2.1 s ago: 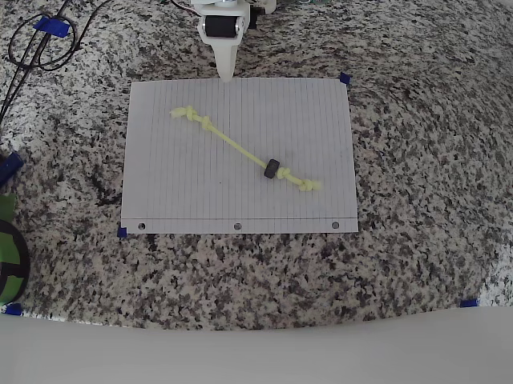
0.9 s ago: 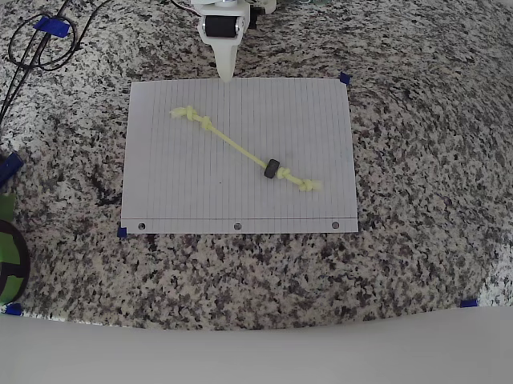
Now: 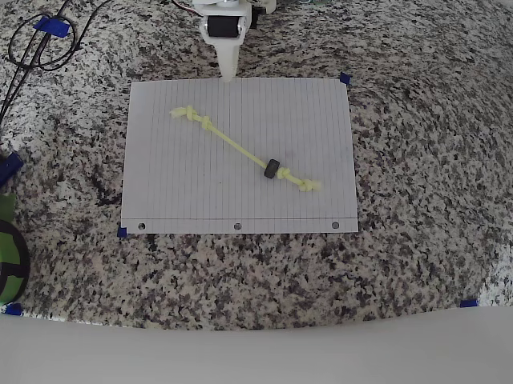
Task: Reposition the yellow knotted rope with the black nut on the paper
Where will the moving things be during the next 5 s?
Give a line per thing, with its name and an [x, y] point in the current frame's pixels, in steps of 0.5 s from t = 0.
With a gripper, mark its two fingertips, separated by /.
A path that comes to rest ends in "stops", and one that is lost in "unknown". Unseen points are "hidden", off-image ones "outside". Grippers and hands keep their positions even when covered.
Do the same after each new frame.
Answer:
white robot gripper: [228, 81]/[228, 78] [240, 82]/[240, 79] [284, 100]/[283, 97] [326, 126]/[323, 122] [325, 167]/[322, 159] [310, 186]/[307, 173] [300, 191]/[299, 173] [299, 194]/[299, 173] [305, 194]/[305, 174] [307, 198]/[307, 177] [307, 194]/[307, 178]

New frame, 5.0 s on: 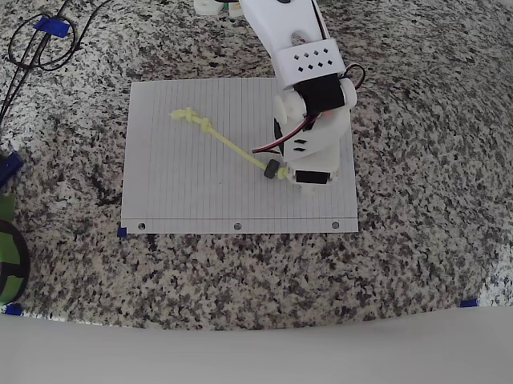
yellow knotted rope: [244, 151] [242, 150] [269, 149] [254, 120] [166, 100] [126, 109] [185, 98] [205, 100] [216, 108] stops
black hex nut: [272, 169] [272, 169] [269, 162] [239, 139] [163, 122] [128, 126] [166, 115] [180, 114] stops
white robot gripper: [307, 194]/[307, 178] [308, 190]/[308, 181] [328, 170]/[326, 161] [278, 117]/[282, 111] [161, 93]/[176, 87] [121, 104]/[133, 96] [223, 92]/[226, 85] [260, 87]/[259, 79] [244, 95]/[246, 78] [186, 108]/[200, 88] [165, 113]/[181, 92]

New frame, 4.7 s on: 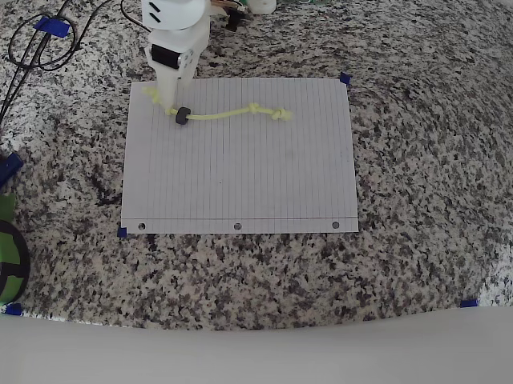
yellow knotted rope: [216, 108] [216, 108] [216, 108] [216, 108] [218, 106] [182, 105] [145, 104] [107, 97] [136, 100] [196, 107] [227, 106]
black hex nut: [183, 116] [183, 116] [183, 116] [183, 116] [184, 112] [161, 111] [137, 110] [106, 103] [129, 108] [177, 120] [202, 122]
white robot gripper: [167, 111]/[184, 89] [163, 114]/[179, 94] [151, 111]/[168, 94] [148, 108]/[163, 92] [153, 102]/[163, 91] [118, 99]/[126, 90] [83, 97]/[88, 90] [83, 88]/[76, 83] [142, 88]/[130, 86] [224, 89]/[213, 91] [269, 85]/[258, 89]

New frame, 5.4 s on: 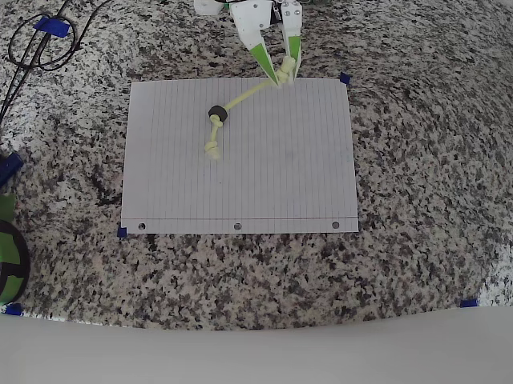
yellow knotted rope: [244, 102] [250, 110] [251, 111] [252, 111] [252, 111] [252, 113] [252, 116] stops
white robot gripper: [291, 83]/[280, 87] [317, 82]/[283, 93] [297, 83]/[279, 89] [281, 84]/[277, 85] [289, 84]/[286, 84] [293, 97]/[289, 97] [267, 118]/[263, 118] [241, 139]/[237, 139] [219, 153]/[214, 152] [205, 149]/[201, 148] [202, 142]/[198, 141]

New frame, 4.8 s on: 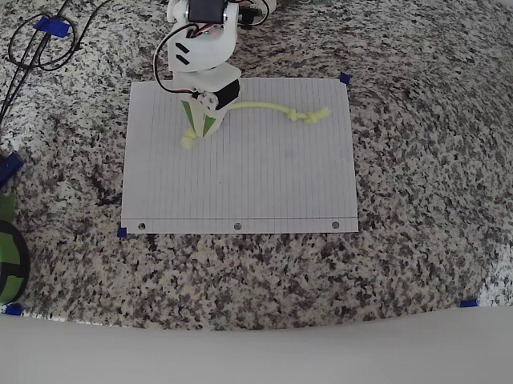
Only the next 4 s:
white robot gripper: [202, 139]/[198, 138] [202, 145]/[198, 144] [207, 120]/[204, 118] [219, 94]/[217, 91] [234, 76]/[234, 74] stops

